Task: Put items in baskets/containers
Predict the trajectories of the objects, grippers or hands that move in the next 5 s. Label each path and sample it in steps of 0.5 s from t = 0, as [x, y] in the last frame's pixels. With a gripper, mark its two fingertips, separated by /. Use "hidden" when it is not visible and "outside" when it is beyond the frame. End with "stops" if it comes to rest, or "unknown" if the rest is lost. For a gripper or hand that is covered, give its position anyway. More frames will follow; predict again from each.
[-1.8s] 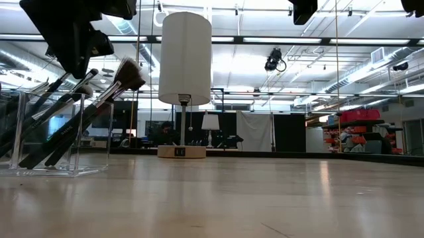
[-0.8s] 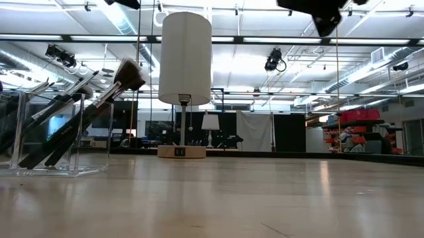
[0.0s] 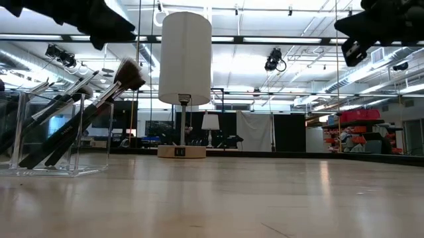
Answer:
robot's left gripper: [136, 36]/[135, 28] [124, 48]/[123, 40] [123, 51]/[122, 43] [121, 48]/[120, 44] [117, 62]/[117, 62] [112, 55]/[112, 55] [114, 69]/[114, 69] [115, 75]/[115, 75] [111, 61]/[111, 60] [111, 51]/[110, 50] [110, 50]/[110, 50]
robot's right gripper: [338, 25]/[337, 26] [338, 47]/[338, 47] [331, 69]/[331, 69] [329, 81]/[329, 82] [329, 81]/[329, 82] [329, 80]/[329, 81] [329, 80]/[329, 81] [329, 80]/[329, 81] [333, 72]/[332, 73] [339, 48]/[338, 49] [339, 49]/[338, 50]

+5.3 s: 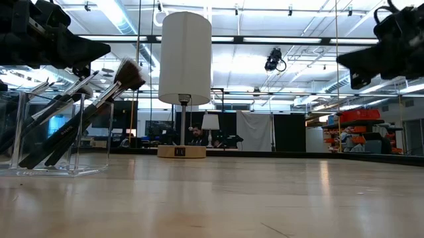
robot's right gripper: [339, 58]/[338, 59] [339, 63]/[338, 64] [341, 59]/[340, 59] [341, 49]/[340, 50] stops

